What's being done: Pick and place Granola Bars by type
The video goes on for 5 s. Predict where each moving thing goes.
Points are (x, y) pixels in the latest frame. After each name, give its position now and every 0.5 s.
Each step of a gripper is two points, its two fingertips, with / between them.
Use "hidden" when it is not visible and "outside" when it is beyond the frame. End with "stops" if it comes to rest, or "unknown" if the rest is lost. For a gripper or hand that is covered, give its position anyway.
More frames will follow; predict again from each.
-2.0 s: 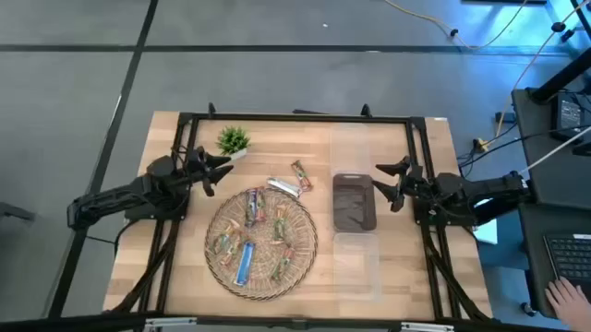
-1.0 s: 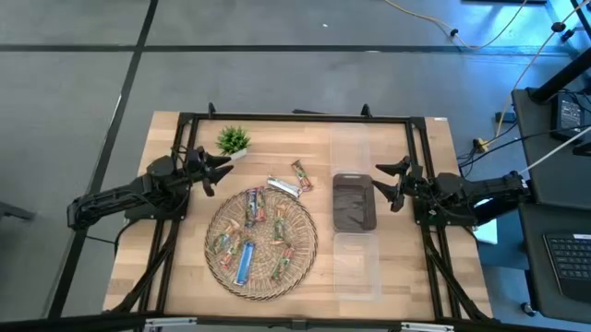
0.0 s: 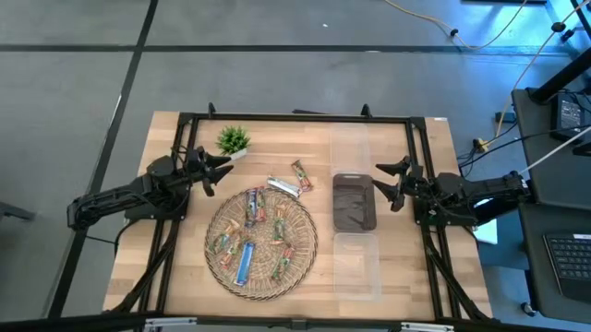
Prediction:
red and green granola bar: (302, 175) (302, 175) (302, 175) (302, 175) (302, 175) (302, 175) (302, 175) (303, 175) (310, 162) (321, 145) (331, 145)
robot's right gripper: (372, 180)/(376, 165) (374, 176)/(377, 163) (388, 151)/(395, 136) (324, 146)/(335, 132) (295, 160)/(306, 148) (297, 174)/(307, 165) (298, 179)/(307, 170) (301, 179)/(305, 174) (302, 176)/(304, 173) (328, 140)/(330, 137) (345, 139)/(348, 137)

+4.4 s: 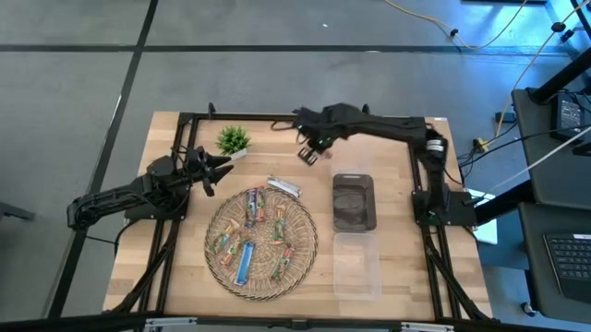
red and green granola bar: (319, 145) (329, 145) (339, 145) (344, 147) (342, 149) (337, 149) stops
robot's right gripper: (318, 146)/(321, 143) (346, 137)/(348, 135) (344, 144)/(347, 142) (344, 144)/(347, 142) (343, 144)/(347, 141) (327, 140)/(334, 133) (292, 166)/(295, 156) (285, 172)/(288, 163) (283, 179)/(286, 171) (282, 187)/(286, 174) (283, 189)/(288, 177)

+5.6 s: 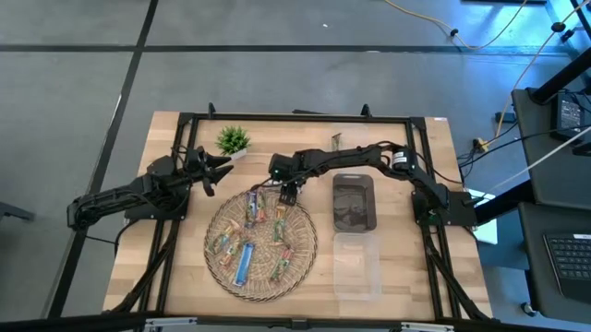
white granola bar: (285, 184) (288, 183) (299, 173) hidden hidden hidden hidden (342, 207) stops
robot's left gripper: (232, 160)/(234, 167) (232, 160)/(234, 167) (232, 160)/(234, 167) (232, 160)/(234, 166) (232, 160)/(234, 166) (232, 160)/(234, 166) (232, 159)/(234, 166) (233, 157)/(234, 164) (260, 174)/(263, 184) (263, 193)/(270, 200) (254, 199)/(263, 203)
robot's right gripper: (287, 191)/(290, 181) (290, 186)/(292, 182) (302, 178)/(303, 175) (341, 192)/(345, 188) (346, 206)/(350, 203) (344, 206)/(349, 204) (348, 202)/(359, 195) (344, 186)/(353, 178) (366, 180)/(373, 170) (371, 180)/(376, 168) (371, 180)/(376, 168)

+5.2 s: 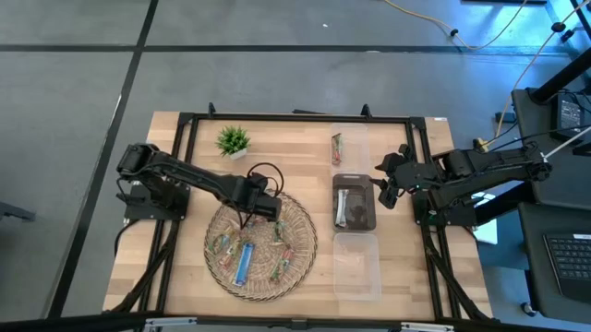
blue granola bar: (251, 208) (251, 208) (251, 208) (251, 208) (251, 208) (268, 201) (290, 191) (308, 185) (313, 192) stops
robot's left gripper: (254, 199)/(263, 203) (252, 202)/(262, 206) (250, 201)/(264, 206) (241, 204)/(254, 206) (245, 209)/(255, 211) (249, 209)/(255, 210) (284, 183)/(288, 186) (314, 186)/(315, 192) (318, 192)/(319, 198) stops
robot's right gripper: (371, 180)/(376, 168) (371, 180)/(376, 168) (371, 180)/(376, 168) (370, 180)/(375, 168) (369, 180)/(375, 169) (369, 180)/(375, 169) (356, 191)/(358, 178) (337, 204)/(334, 187) (319, 210)/(317, 189) (311, 213)/(310, 194) (311, 209)/(310, 200)

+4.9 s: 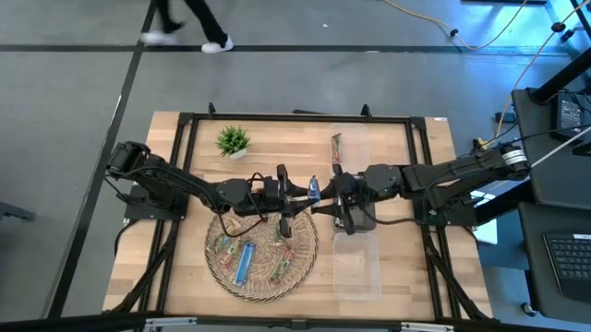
blue granola bar: (314, 194) (328, 201) (342, 207) (349, 222) (353, 241) (352, 249) (352, 251) (352, 251) (353, 259) stops
robot's left gripper: (318, 193)/(319, 199) (317, 190)/(319, 198) (302, 191)/(304, 206) (295, 197)/(296, 212) (291, 199)/(294, 212) (274, 192)/(279, 202) (271, 186)/(280, 192) (272, 190)/(281, 196) (272, 190)/(281, 196) (262, 187)/(275, 194) (258, 192)/(272, 197)
robot's right gripper: (311, 209)/(310, 200) (311, 209)/(311, 201) (327, 205)/(326, 198) (372, 243)/(371, 236) (366, 257)/(365, 250) (364, 259)/(365, 253) (365, 262)/(367, 255) (365, 262)/(367, 256) (364, 262)/(366, 255) (361, 263)/(365, 251) (359, 241)/(362, 227)

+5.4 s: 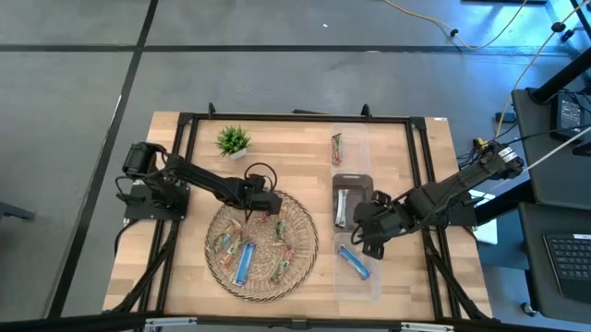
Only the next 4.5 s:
red and green granola bar: (264, 207) (265, 206) (269, 203) (286, 188) (302, 194) (319, 200) (319, 200) (320, 201) (320, 201) (324, 186)
robot's left gripper: (257, 199)/(271, 203) (257, 200)/(269, 202) (266, 198)/(271, 199) (286, 179)/(290, 182) (315, 196)/(316, 202) (323, 199)/(324, 206) (324, 198)/(325, 205) (324, 198)/(325, 206) (324, 198)/(324, 208) (303, 182)/(312, 197)
robot's right gripper: (359, 235)/(362, 221) (359, 234)/(361, 218) (357, 229)/(359, 214) (345, 208)/(346, 191) (327, 220)/(325, 203) (321, 217)/(319, 200) (316, 219)/(314, 202) (316, 214)/(314, 206) (316, 214)/(315, 207) (321, 195)/(322, 189)

